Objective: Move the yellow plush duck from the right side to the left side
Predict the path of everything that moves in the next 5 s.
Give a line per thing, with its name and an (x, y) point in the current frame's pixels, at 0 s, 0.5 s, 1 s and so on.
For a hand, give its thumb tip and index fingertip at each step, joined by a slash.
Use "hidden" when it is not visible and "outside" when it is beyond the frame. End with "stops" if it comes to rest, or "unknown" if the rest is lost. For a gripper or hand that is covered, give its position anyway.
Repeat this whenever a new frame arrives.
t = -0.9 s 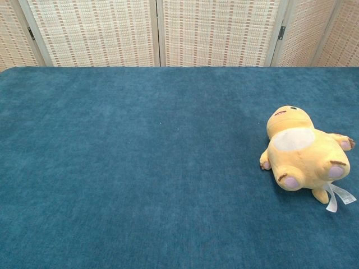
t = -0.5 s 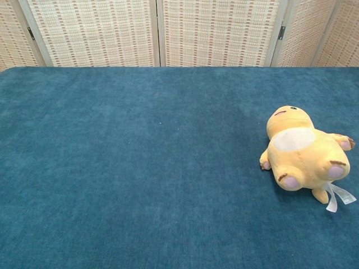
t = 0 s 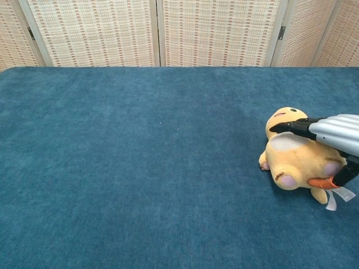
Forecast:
yellow plush duck: (303, 152) (255, 117) (152, 167) (153, 179) (153, 179) (153, 179) (168, 180) (165, 172) (122, 147) (8, 132) (4, 168)
right robot hand: (308, 182)/(270, 130) (259, 141)/(233, 104) (158, 187)/(129, 156) (180, 222)/(124, 161) (286, 206)/(220, 126) outside outside outside outside outside outside
left robot hand: outside outside outside outside outside (67, 206)/(109, 140) (137, 218)/(182, 159) (147, 198)/(183, 152) (112, 163)/(137, 123) outside (0, 189)/(15, 149)

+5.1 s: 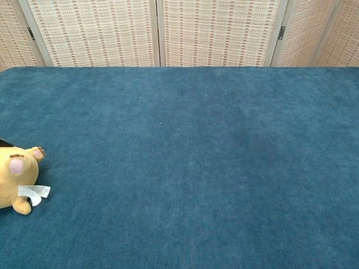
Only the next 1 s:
yellow plush duck: (3, 175) (19, 170) (26, 162)
left robot hand: (0, 189)/(15, 149) (0, 199)/(11, 143) outside

